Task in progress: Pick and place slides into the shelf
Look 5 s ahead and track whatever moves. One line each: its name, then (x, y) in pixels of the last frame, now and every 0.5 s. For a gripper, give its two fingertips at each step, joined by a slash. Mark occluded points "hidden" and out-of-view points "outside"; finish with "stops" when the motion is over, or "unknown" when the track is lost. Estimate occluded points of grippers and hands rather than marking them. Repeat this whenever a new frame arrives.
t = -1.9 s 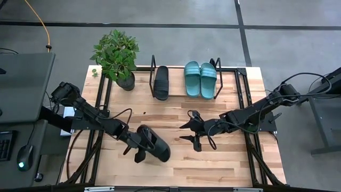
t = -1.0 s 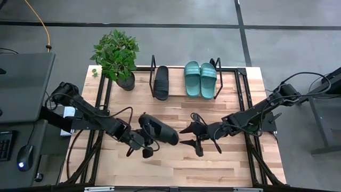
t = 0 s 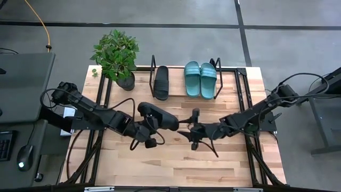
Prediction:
black slide sandal: (158, 116) (162, 124) (161, 124) (161, 121) (162, 122) (162, 123) (162, 125) (162, 128) (162, 125) (164, 120) (167, 105)
robot's left gripper: (162, 125)/(162, 125) (165, 132)/(165, 133) (164, 131)/(164, 132) (164, 129)/(165, 130) (165, 130)/(165, 131) (165, 131)/(165, 132) (165, 131)/(165, 132) (165, 132)/(165, 133) (161, 127)/(161, 128) (157, 119)/(157, 120) (151, 111)/(152, 111)
robot's right gripper: (177, 132)/(177, 123) (178, 128)/(178, 122) (177, 131)/(176, 125) (176, 134)/(176, 128) (176, 132)/(176, 126) (173, 130)/(173, 124) (173, 129)/(173, 124) (172, 127)/(172, 127) (173, 125)/(173, 125) (175, 121)/(175, 121) (179, 107)/(179, 107)

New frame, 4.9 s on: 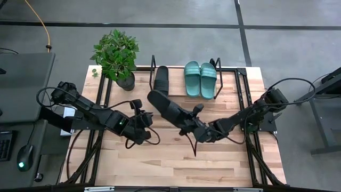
black slide sandal: (166, 108) (174, 91) (183, 78) (181, 79) (179, 80) (178, 80) (177, 79) (176, 79) stops
robot's left gripper: (152, 113)/(153, 114) (146, 103)/(147, 104) (143, 99)/(143, 100) stops
robot's right gripper: (178, 110)/(178, 110) (186, 93)/(186, 93) (191, 81)/(191, 81) (190, 80)/(190, 80) (187, 83)/(187, 83) (186, 84)/(186, 84) (186, 82)/(186, 82) (183, 83)/(183, 83) (182, 83)/(182, 83) stops

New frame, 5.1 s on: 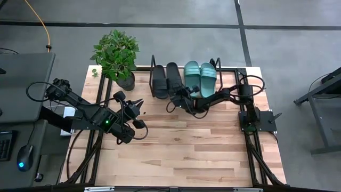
robot's left gripper: (142, 99)/(143, 100) (142, 99)/(143, 100) (143, 100)/(143, 100) (143, 100)/(143, 101) (143, 100)/(143, 101) (143, 100)/(143, 101) (142, 100)/(143, 101) (142, 103)/(142, 104) (138, 111)/(139, 112) (134, 109)/(134, 110) (138, 128)/(138, 129)
robot's right gripper: (180, 85)/(181, 85) (179, 85)/(182, 83) (178, 84)/(182, 82) (177, 86)/(182, 82) (177, 88)/(183, 84) (175, 88)/(180, 84) (170, 92)/(175, 86) (167, 101)/(169, 94) (169, 103)/(172, 96) (169, 104)/(171, 97) (167, 117)/(168, 110)

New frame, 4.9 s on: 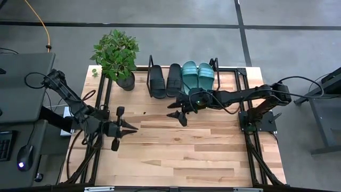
robot's left gripper: (138, 130)/(138, 131) (144, 120)/(144, 121) (146, 115)/(146, 116) (146, 108)/(146, 109) (145, 108)/(146, 109) (145, 106)/(145, 107) (145, 106)/(145, 107) (145, 106)/(145, 107) (145, 107)/(145, 108) (146, 109)/(146, 110) (147, 106)/(147, 106)
robot's right gripper: (167, 115)/(168, 108) (170, 122)/(170, 114) (184, 118)/(183, 110) (205, 117)/(203, 108) (211, 113)/(209, 104) (214, 111)/(213, 102) (220, 106)/(219, 98) (222, 108)/(221, 99) stops

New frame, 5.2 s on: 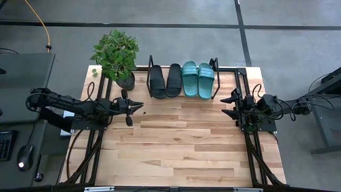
robot's left gripper: (144, 104)/(144, 105) (138, 104)/(138, 104) (137, 104)/(137, 104) (137, 104)/(137, 104) (137, 104)/(137, 105) (137, 104)/(137, 105) (137, 104)/(137, 105) (138, 111)/(138, 112) (138, 113)/(138, 114) stops
robot's right gripper: (221, 110)/(220, 101) (221, 110)/(220, 101) (221, 111)/(220, 102) (220, 110)/(219, 101) (219, 113)/(218, 105) (219, 114)/(218, 105) (219, 114)/(218, 105) (217, 115)/(216, 107) (215, 118)/(214, 110) stops

